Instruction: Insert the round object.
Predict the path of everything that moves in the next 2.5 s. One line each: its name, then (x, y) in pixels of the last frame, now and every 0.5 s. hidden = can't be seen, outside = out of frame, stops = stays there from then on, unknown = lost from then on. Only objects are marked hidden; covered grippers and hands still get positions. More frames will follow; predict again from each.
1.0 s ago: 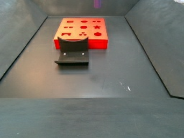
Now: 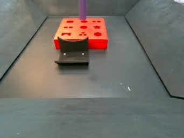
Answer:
purple cylindrical peg: (83, 10) (80, 12) (84, 14) (83, 14) (86, 15) (86, 17)

